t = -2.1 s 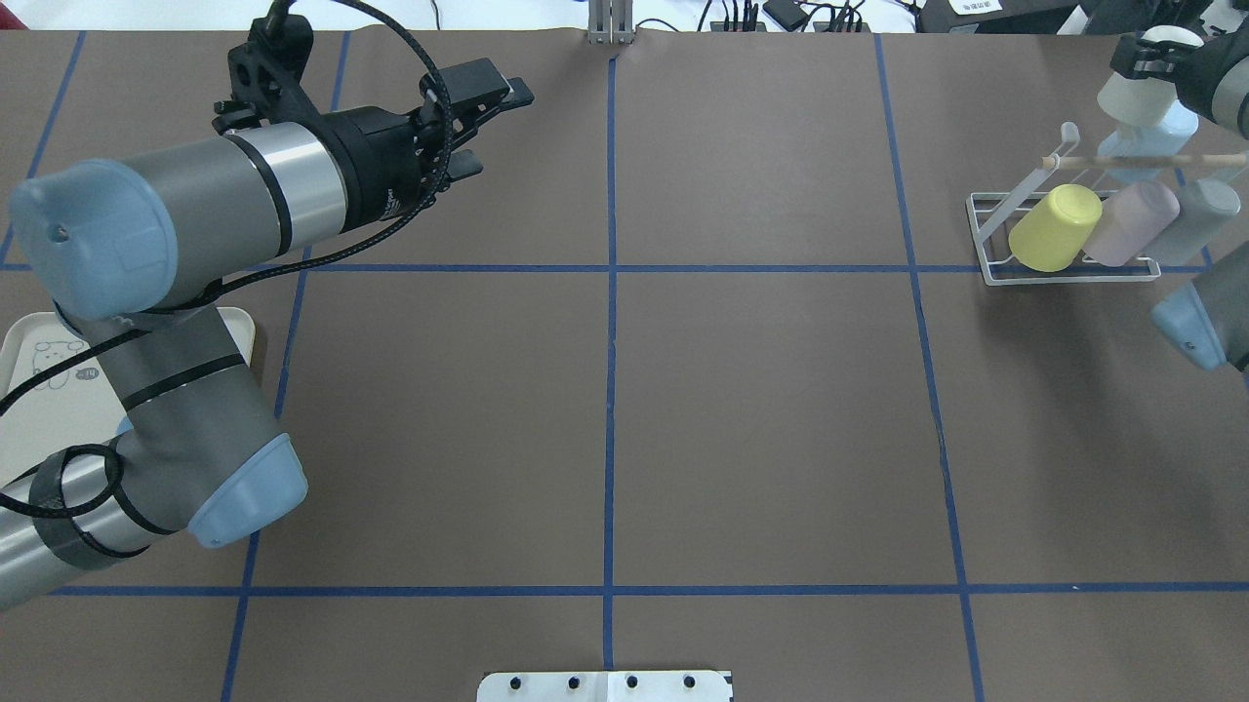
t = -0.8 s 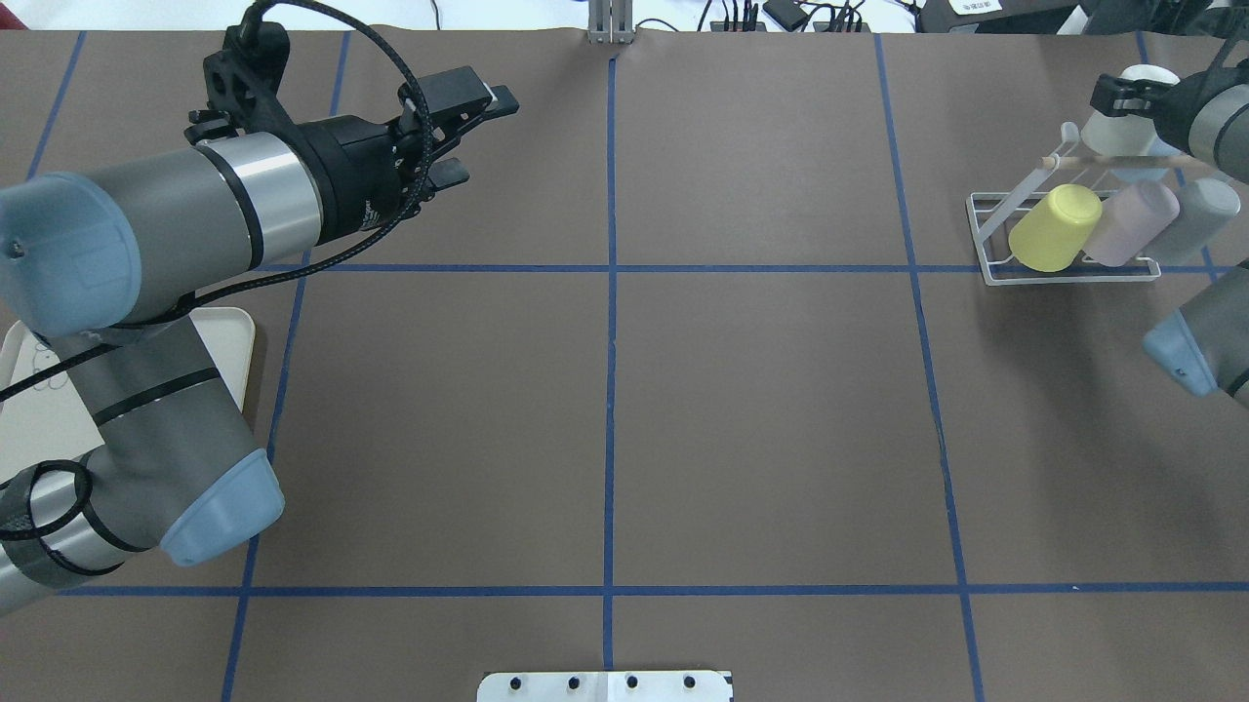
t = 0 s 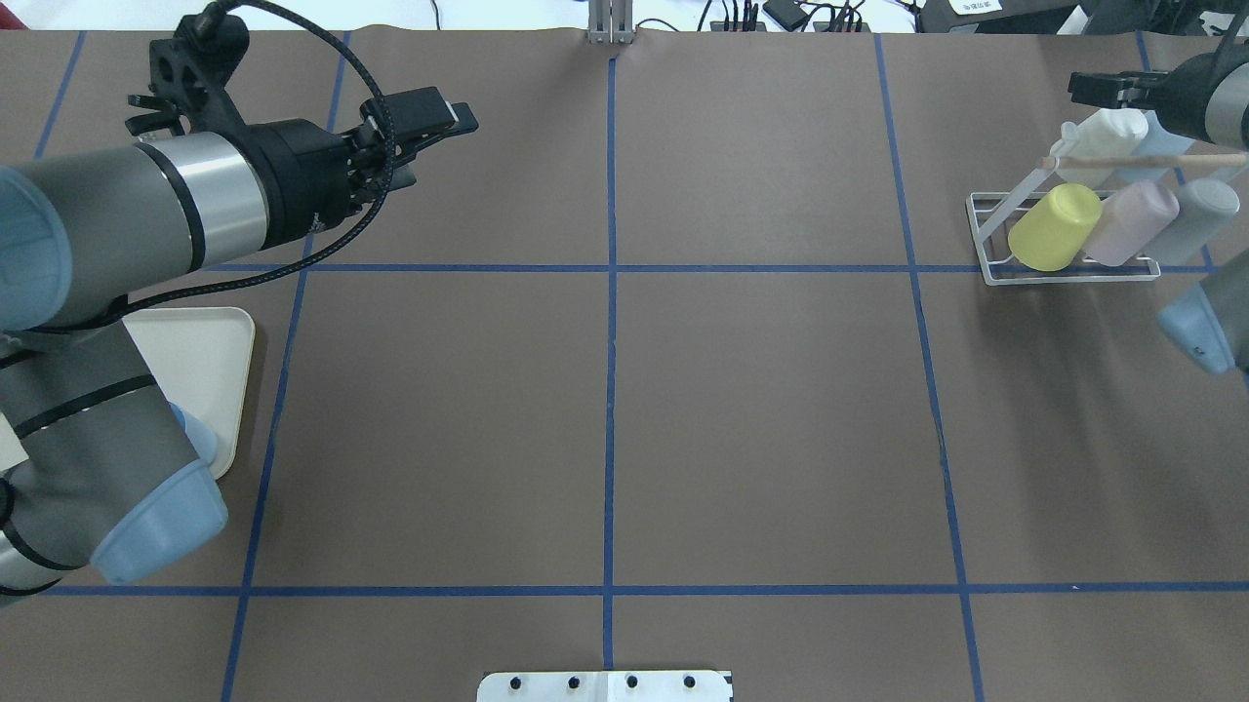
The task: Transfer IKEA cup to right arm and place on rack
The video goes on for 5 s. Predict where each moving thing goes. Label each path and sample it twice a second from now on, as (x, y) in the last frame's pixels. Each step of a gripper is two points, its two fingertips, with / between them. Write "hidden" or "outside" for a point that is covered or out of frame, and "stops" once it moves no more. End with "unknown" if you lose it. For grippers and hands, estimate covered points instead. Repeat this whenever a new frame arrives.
robot's left gripper: (410, 167)/(466, 117) (284, 138)/(352, 104) (107, 158)/(185, 155) (46, 239)/(123, 252) (37, 299)/(112, 315) (46, 339)/(118, 352) (87, 381)/(155, 396) (93, 401)/(158, 417) (93, 407)/(155, 422) (105, 419)/(156, 432) (136, 428)/(147, 431)
robot's right gripper: (1075, 81)/(1148, 79) (1114, 1)/(1191, 1) outside outside outside/(935, 35) outside/(906, 50) (829, 6)/(896, 57) stops

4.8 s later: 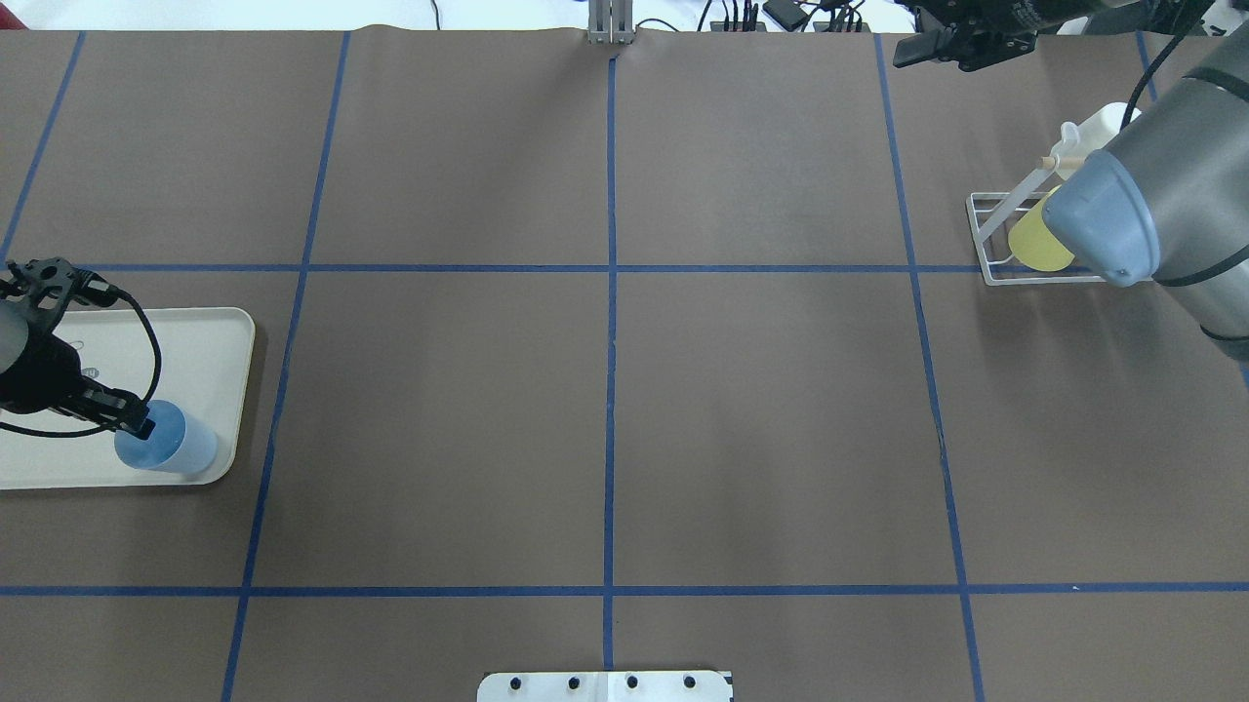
light blue cup: (168, 439) (155, 448) (159, 366) (235, 223) (350, 137) (440, 108) (538, 86) (558, 43) (509, 20) (499, 20) (493, 22)
robot's left gripper: (117, 423)/(155, 433) (140, 437)/(141, 437) (92, 387)/(94, 387) (195, 224)/(196, 223) (327, 148)/(328, 147) (416, 140)/(417, 139) (526, 133)/(526, 131) (558, 95)/(557, 93) (514, 63)/(513, 61) (462, 56)/(461, 54) (478, 72)/(477, 70)
robot's right gripper: (825, 5)/(892, 57) (825, 6)/(891, 58) (825, 5)/(891, 57) (815, 14)/(880, 65) (761, 13)/(818, 78) (736, 17)/(779, 93) (746, 0)/(773, 86) outside/(767, 87) (678, 26)/(696, 115) (625, 26)/(647, 116) (586, 29)/(613, 117)

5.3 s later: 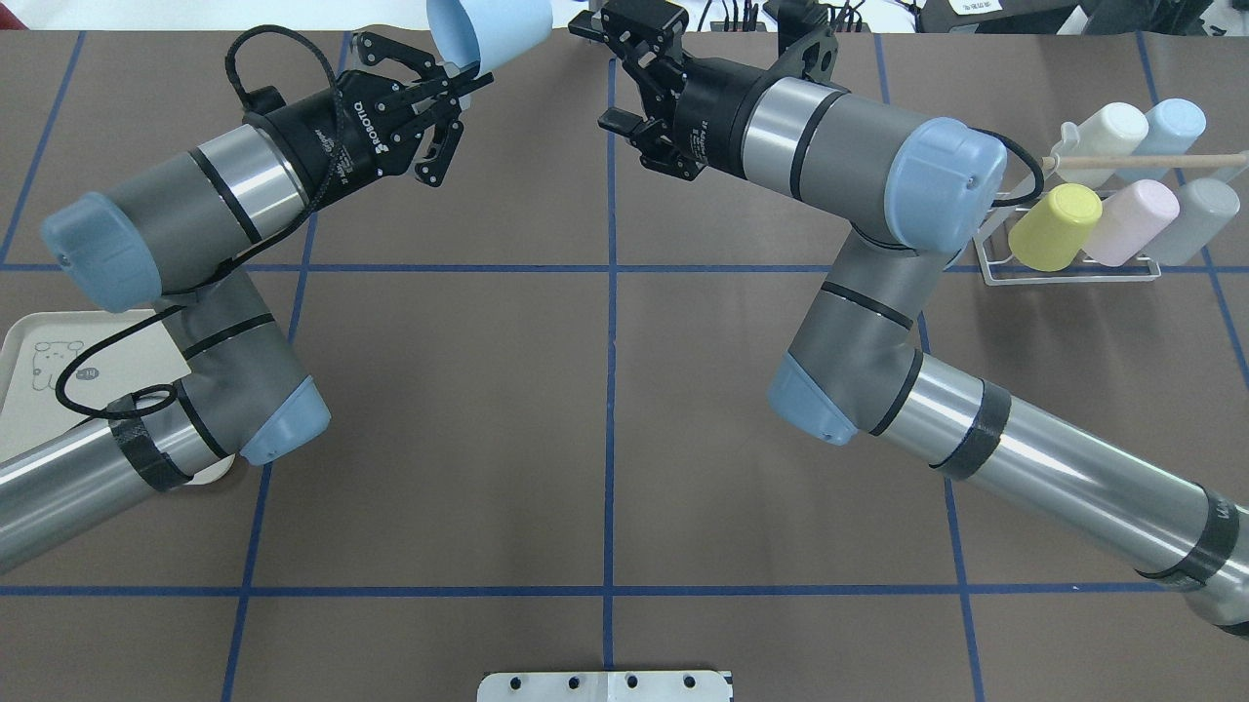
light blue cup: (490, 23) (517, 35) (539, 46) (551, 58) (554, 62) (554, 60) (558, 72) (560, 77) (598, 54) (740, 36) (884, 37)
robot's left gripper: (488, 72)/(487, 70) (511, 85)/(510, 83) (539, 97)/(538, 95) (552, 106)/(551, 104) (552, 110)/(552, 108) (553, 109)/(552, 108) (563, 121)/(562, 119) (571, 160)/(554, 106) (562, 185)/(530, 87) (550, 186)/(530, 93) (525, 190)/(539, 113)
robot's right gripper: (578, 27)/(605, 114) (571, 23)/(597, 110) (568, 24)/(594, 111) (564, 22)/(590, 109) (557, 15)/(584, 103) (562, 8)/(588, 96) (563, 10)/(589, 96) (565, 15)/(581, 78) outside/(609, 63) outside/(761, 16) outside/(929, 14)

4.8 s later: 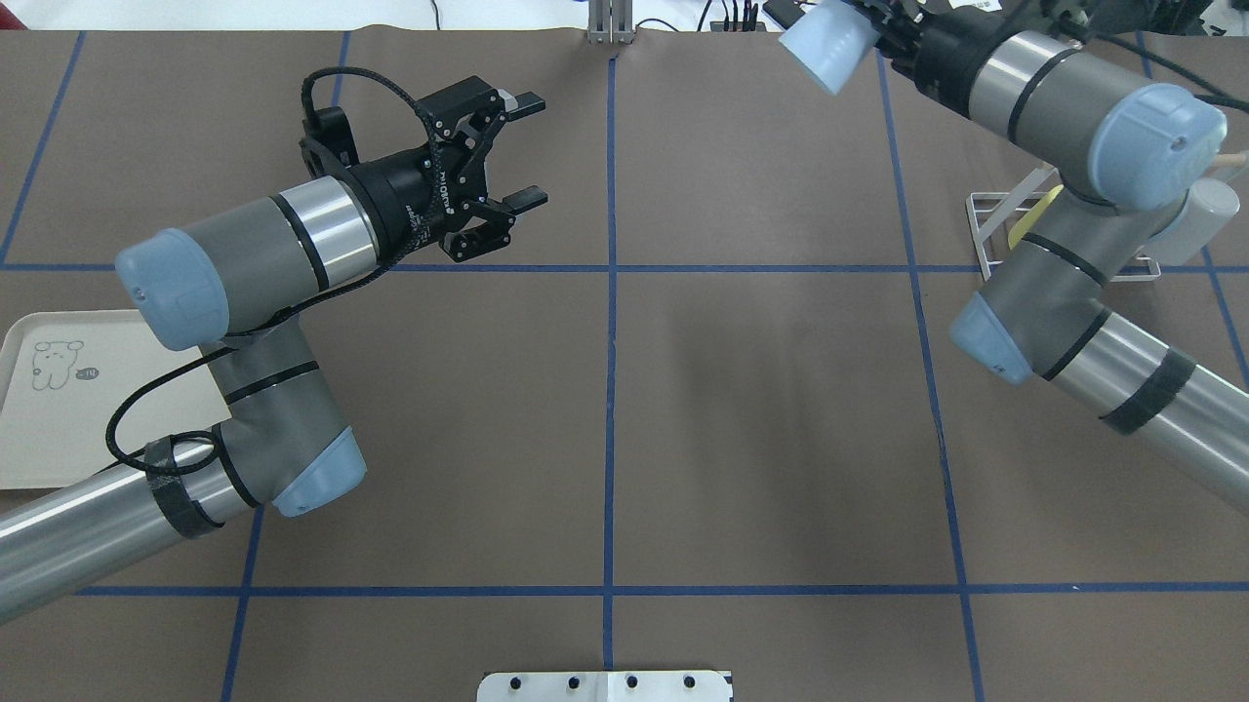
light blue cup: (833, 39) (940, 34) (1038, 56) (1071, 82) (1076, 88) (1075, 96) (1072, 108) (1067, 121) (1058, 134) (1048, 147) (1046, 149)
robot's left gripper: (542, 188)/(541, 104) (479, 202)/(507, 136) (413, 218)/(450, 164) (402, 224)/(440, 173) (404, 228)/(442, 177) (405, 230)/(443, 179) (406, 232)/(444, 181) (405, 233)/(443, 182) (405, 233)/(443, 183) (400, 230)/(439, 180) (328, 208)/(383, 176)
robot's right gripper: outside/(862, 23) outside/(979, 2) (1013, 24)/(1070, 22) (1045, 55)/(1103, 48) (1048, 61)/(1107, 54) (1051, 69)/(1109, 62) (1054, 83)/(1111, 77) (1038, 99)/(1093, 93) (1023, 102)/(1098, 93) (1023, 92)/(1102, 82) (1112, 33)/(1199, 25)

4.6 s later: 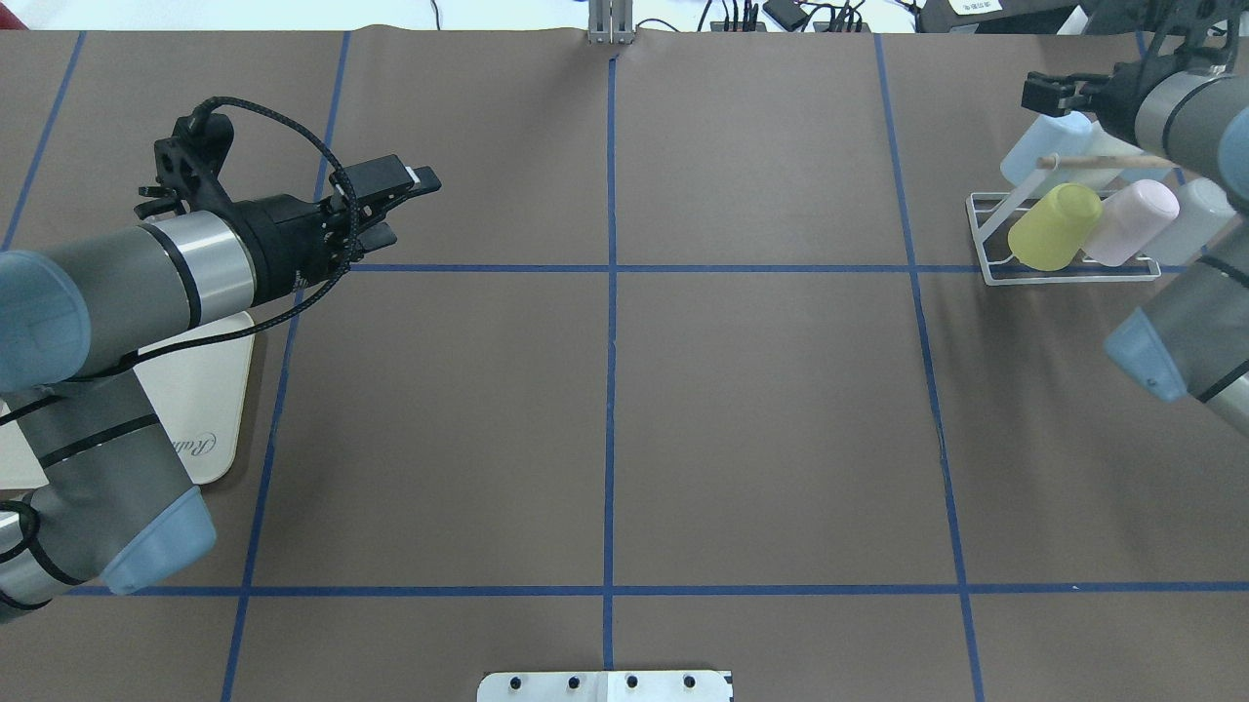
robot's left gripper: (392, 229)/(432, 180) (290, 197)/(350, 173) (81, 175)/(150, 193) outside/(28, 220) outside outside outside outside outside outside outside
robot's right gripper: (1035, 79)/(1115, 70) (1146, 24)/(1235, 16) outside outside outside outside outside outside outside outside outside

